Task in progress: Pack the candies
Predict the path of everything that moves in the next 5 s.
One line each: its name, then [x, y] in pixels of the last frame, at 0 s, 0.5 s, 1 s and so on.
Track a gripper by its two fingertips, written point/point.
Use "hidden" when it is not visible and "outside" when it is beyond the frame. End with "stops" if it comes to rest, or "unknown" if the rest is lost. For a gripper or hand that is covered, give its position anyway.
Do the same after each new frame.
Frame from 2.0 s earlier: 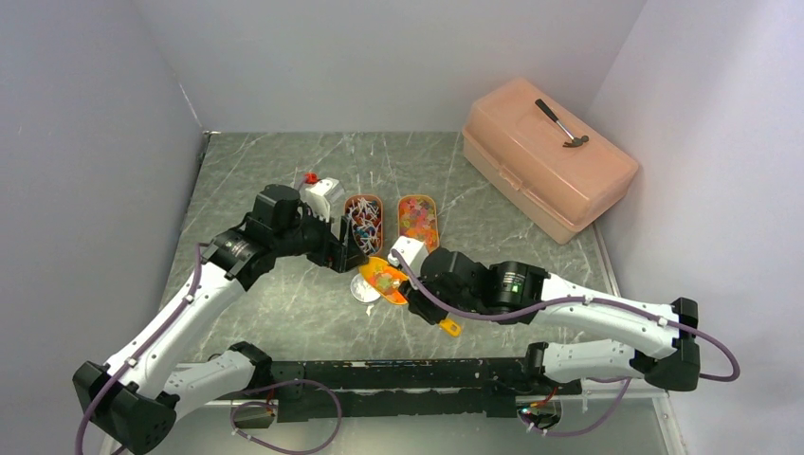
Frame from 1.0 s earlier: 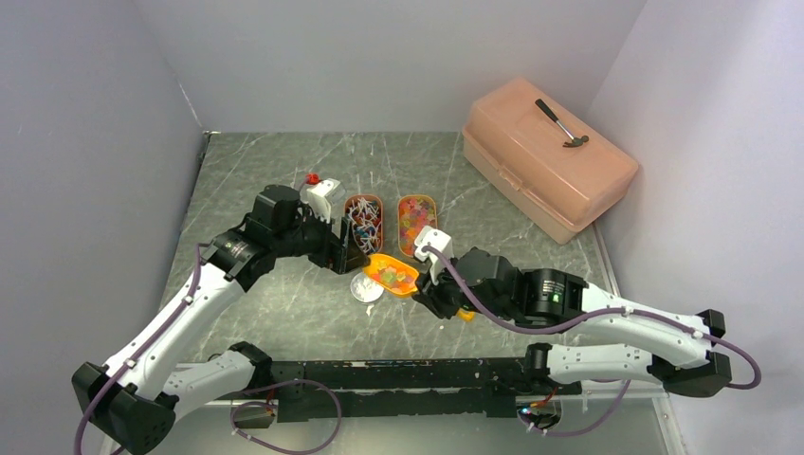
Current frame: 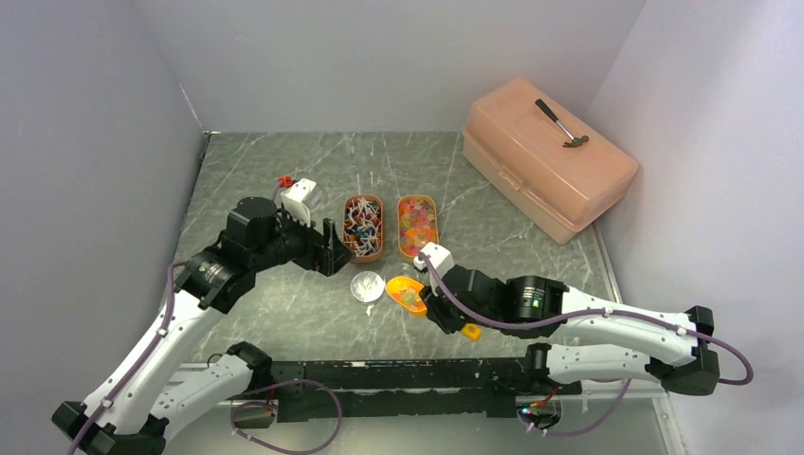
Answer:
orange plastic scoop: [423, 304] [428, 307] [433, 302] [429, 301] [427, 300] [428, 296] [437, 272] [434, 256] [430, 248] [426, 244] [421, 238]
robot's right gripper: [429, 313]/[436, 305] [433, 314]/[441, 306] [436, 308]/[444, 301] [432, 306]/[440, 299] [430, 305]/[438, 299] [432, 302]/[441, 297] [438, 273]/[447, 269] [436, 259]/[445, 256] [430, 254]/[439, 252] [427, 252]/[436, 250] [422, 247]/[431, 246]

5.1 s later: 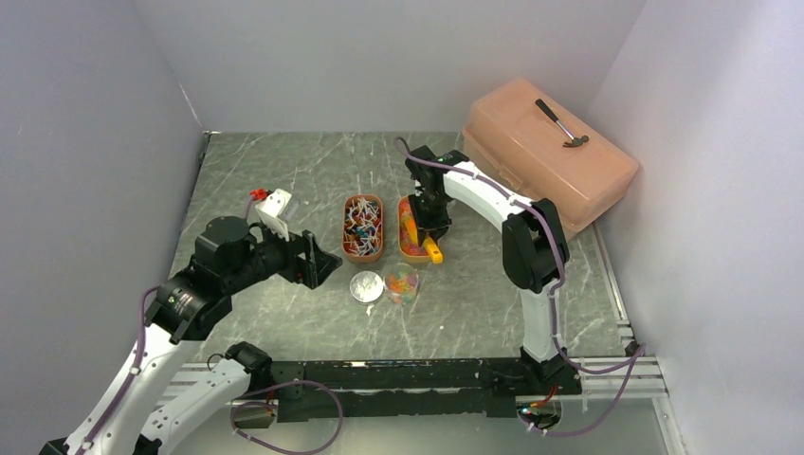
orange plastic scoop: [420, 236] [418, 236] [418, 235] [420, 233] [422, 232] [421, 235] [420, 266] [423, 295] [425, 306] stops
robot's right gripper: [422, 244]/[430, 243] [418, 244]/[427, 243] [419, 245]/[427, 244] [423, 247]/[431, 246] [427, 246]/[435, 244] [422, 247]/[431, 244] [425, 284]/[434, 279] [431, 316]/[439, 309] stops

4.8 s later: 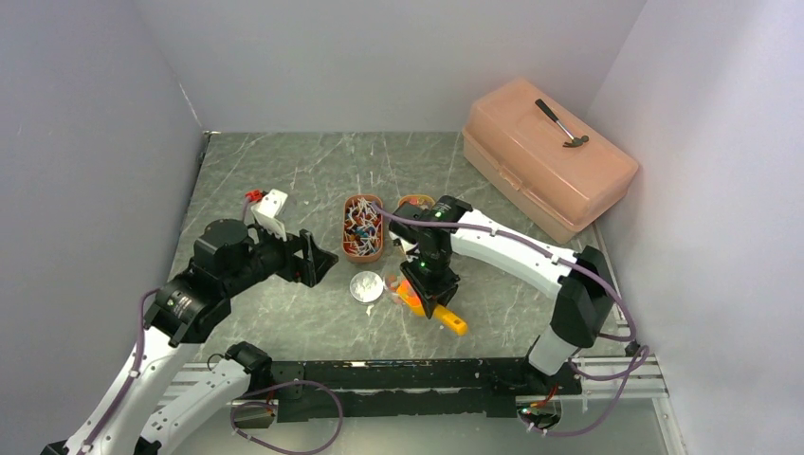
orange plastic scoop: [425, 304] [423, 301] [423, 299] [426, 295] [418, 296] [401, 293] [395, 288] [398, 283] [406, 272] [421, 258] [433, 258]
robot's left gripper: [308, 242]/[337, 256] [308, 242]/[337, 256] [307, 243]/[336, 257] [308, 244]/[337, 258] [316, 247]/[344, 260] [328, 253]/[354, 266] [333, 256]/[358, 268] [335, 254]/[360, 267] [318, 246]/[346, 259] [301, 240]/[332, 251] [299, 240]/[331, 251]
robot's right gripper: [430, 315]/[439, 310] [428, 310]/[437, 307] [423, 304]/[432, 304] [428, 304]/[437, 303] [426, 308]/[434, 303] [409, 308]/[414, 300] [403, 304]/[408, 294] [404, 294]/[409, 284] [406, 290]/[412, 280] [426, 264]/[434, 258] [435, 263]/[443, 259]

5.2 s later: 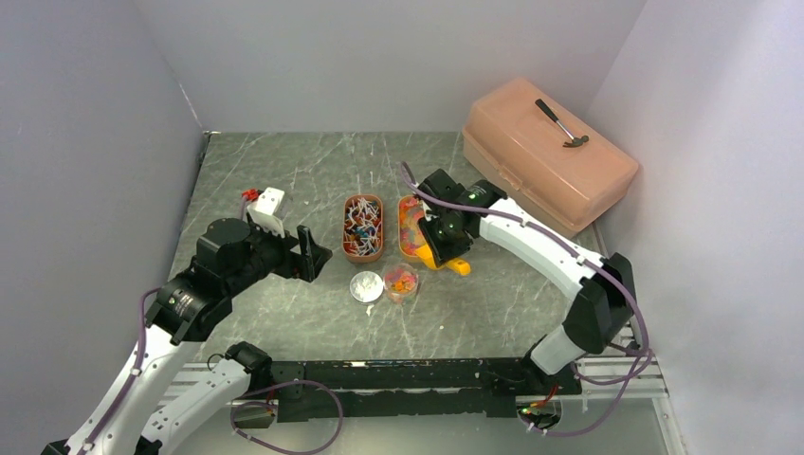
orange plastic scoop: [438, 260] [434, 253] [425, 248] [416, 242] [415, 238] [415, 236] [418, 236] [423, 245] [426, 262] [427, 279] [428, 296]
robot's right gripper: [439, 264]/[447, 260] [433, 256]/[441, 252] [425, 254]/[433, 250] [416, 245]/[425, 243] [414, 238]/[423, 237] [415, 243]/[424, 241] [420, 245]/[428, 243] [429, 252]/[438, 249] [429, 279]/[437, 274] [436, 310]/[444, 304] [439, 316]/[447, 309]

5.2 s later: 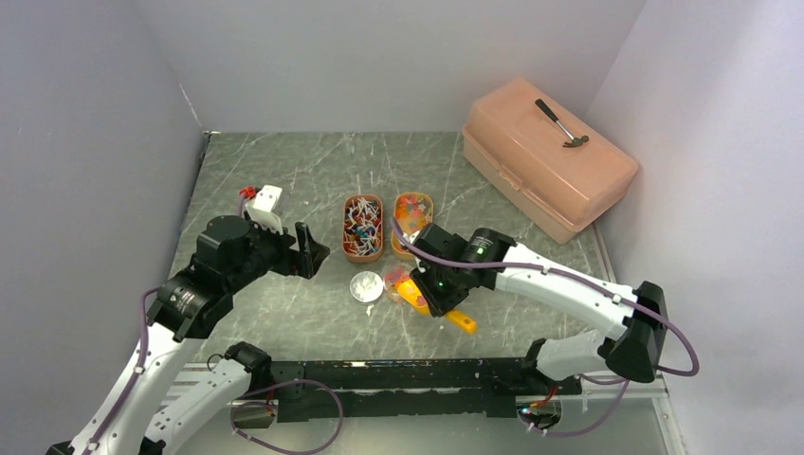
orange plastic scoop: [428, 302] [427, 298] [434, 298] [431, 289] [414, 285] [391, 279] [385, 275] [383, 272] [376, 261] [381, 249] [387, 247]
robot's left gripper: [296, 238]/[328, 248] [295, 238]/[327, 248] [294, 239]/[326, 249] [296, 239]/[328, 250] [307, 242]/[337, 254] [323, 250]/[350, 260] [321, 260]/[348, 268] [322, 258]/[350, 266] [303, 248]/[335, 255] [285, 245]/[320, 249] [283, 245]/[318, 249]
robot's right gripper: [435, 312]/[442, 306] [434, 304]/[442, 298] [437, 304]/[445, 299] [433, 294]/[442, 290] [422, 294]/[429, 288] [401, 294]/[404, 284] [389, 281]/[392, 270] [392, 283]/[394, 272] [384, 273]/[387, 262] [390, 239]/[396, 232] [390, 254]/[398, 249]

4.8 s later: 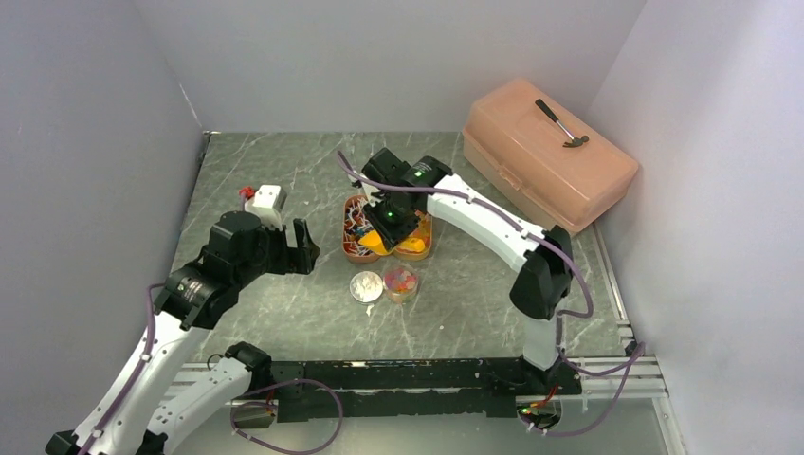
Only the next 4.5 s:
orange plastic scoop: [387, 244] [386, 251] [380, 249] [376, 248] [373, 244] [370, 240] [368, 239] [370, 238] [376, 235] [381, 234]
robot's right gripper: [389, 248]/[396, 243] [387, 255]/[395, 251] [380, 255]/[389, 252] [374, 252]/[383, 249] [372, 248]/[381, 247] [370, 243]/[378, 242] [367, 243]/[376, 243] [369, 245]/[377, 244] [377, 246]/[385, 244] [381, 242]/[390, 240]

